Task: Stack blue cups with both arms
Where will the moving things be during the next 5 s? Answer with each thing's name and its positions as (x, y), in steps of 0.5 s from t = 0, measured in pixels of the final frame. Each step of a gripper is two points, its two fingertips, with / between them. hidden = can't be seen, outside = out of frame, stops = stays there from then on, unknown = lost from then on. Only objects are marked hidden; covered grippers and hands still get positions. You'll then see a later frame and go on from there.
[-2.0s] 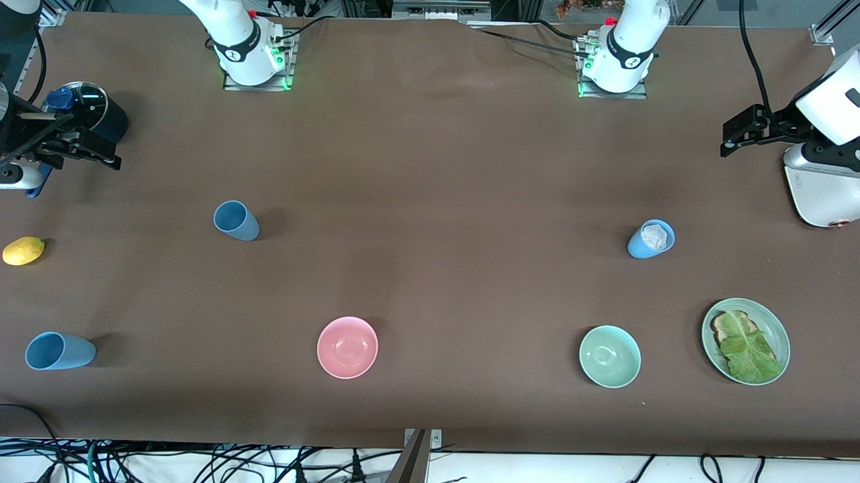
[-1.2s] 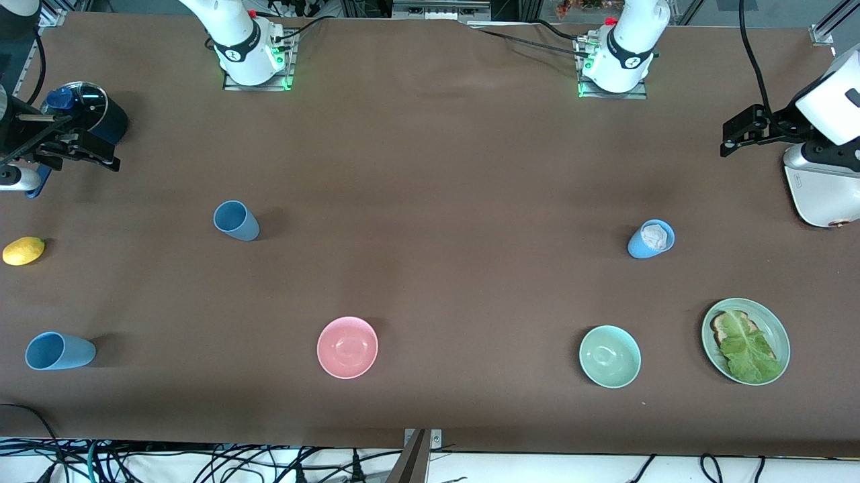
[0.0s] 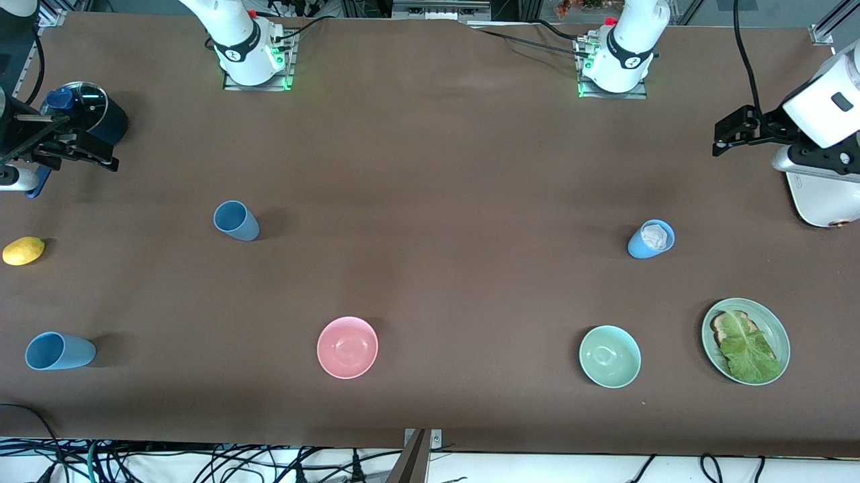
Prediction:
robot's left gripper: (716, 150)/(773, 160) (706, 157)/(765, 167) (714, 185)/(769, 192) (710, 213)/(758, 219) (699, 225)/(743, 229) (684, 232)/(725, 236) (678, 237)/(718, 243) (672, 240)/(711, 246) (663, 239)/(701, 244) (657, 239)/(694, 244) (654, 239)/(689, 243)

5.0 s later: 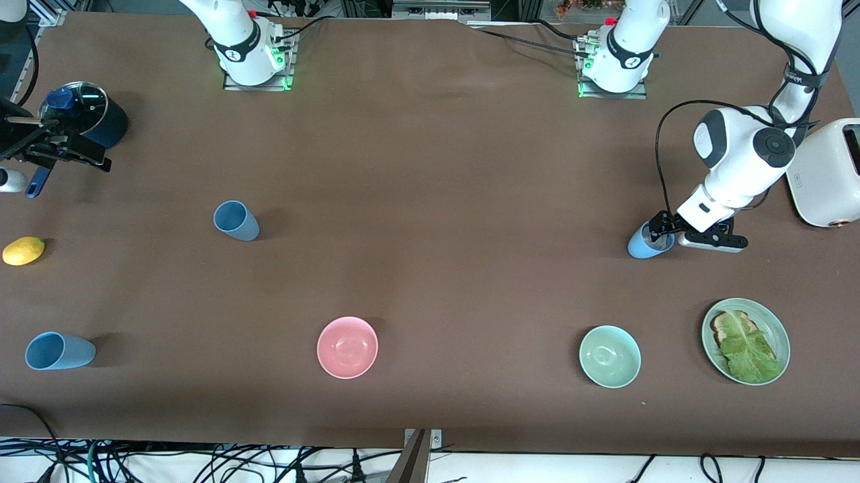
light blue cup with white contents: (652, 239) (655, 240) (660, 238) (671, 226) (663, 213) (600, 203) (524, 188) (458, 186) (425, 195) (413, 208) (417, 220)
robot's left gripper: (654, 239)/(689, 243) (666, 243)/(677, 244) (674, 242)/(677, 242) (688, 229)/(690, 229) (682, 218)/(685, 219) (618, 207)/(621, 207) (541, 185)/(544, 185) (470, 179)/(473, 178) (433, 183)/(435, 182) (426, 201)/(428, 199) (428, 211)/(430, 209)

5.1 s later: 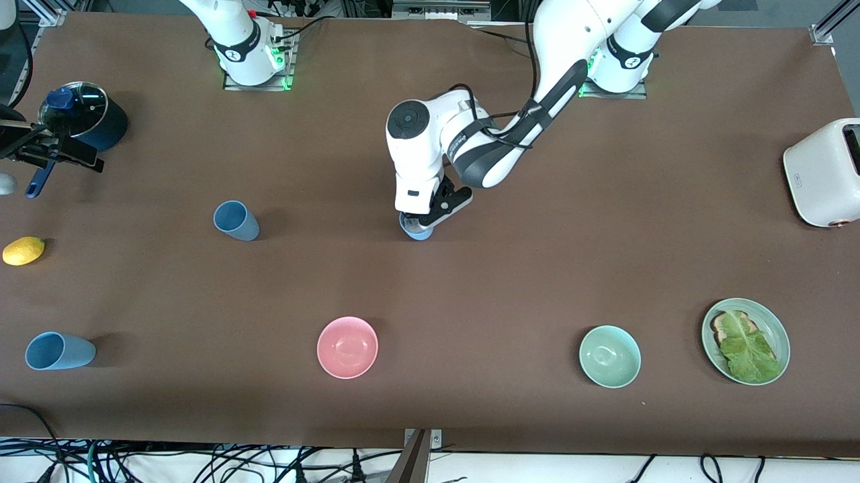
robot's left gripper: (428, 213)/(430, 212) (428, 220)/(430, 219) (422, 234)/(443, 222) (416, 235)/(450, 220) (448, 219)/(488, 208) (516, 210)/(564, 206) (605, 219)/(657, 222) (683, 213)/(740, 221) (722, 188)/(784, 192) (713, 172)/(774, 176) (715, 160)/(772, 167)
robot's right gripper: (49, 164)/(100, 167) (49, 164)/(100, 167) (49, 164)/(100, 167) (49, 164)/(100, 167) (55, 162)/(105, 165) (113, 180)/(158, 179) (154, 204)/(195, 203) (180, 214)/(217, 213) (193, 223)/(228, 222) (212, 226)/(221, 225) (219, 228)/(221, 228)

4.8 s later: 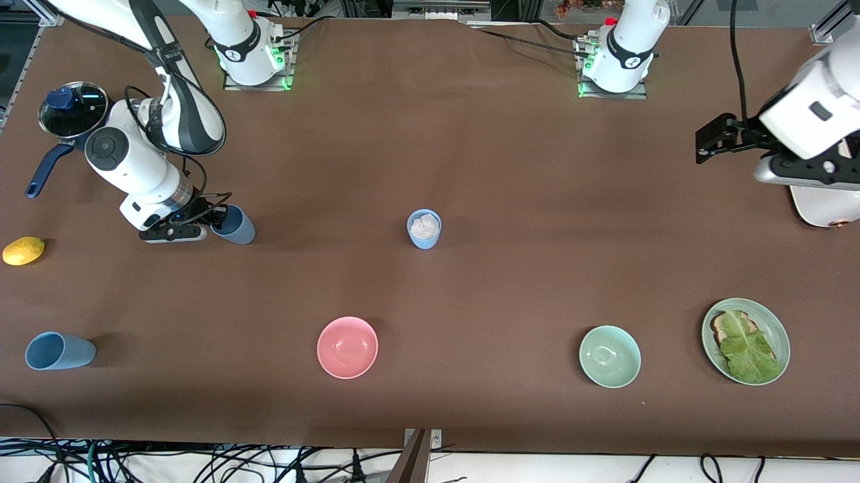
empty blue cup: (232, 224) (231, 222) (228, 209) (304, 203) (379, 199) (414, 212) (423, 221) stops
robot's left gripper: (699, 157)/(759, 163) (717, 165)/(774, 176) (717, 145)/(774, 156) (721, 139)/(777, 149) stops
robot's right gripper: (216, 226)/(218, 226) (214, 226)/(217, 225) (208, 211)/(211, 211) (273, 199)/(276, 199) (360, 197)/(363, 197) (395, 210)/(397, 210) (402, 216)/(405, 217) (397, 214)/(416, 218) (362, 205)/(403, 214) (255, 190)/(302, 193) (134, 181)/(182, 183)

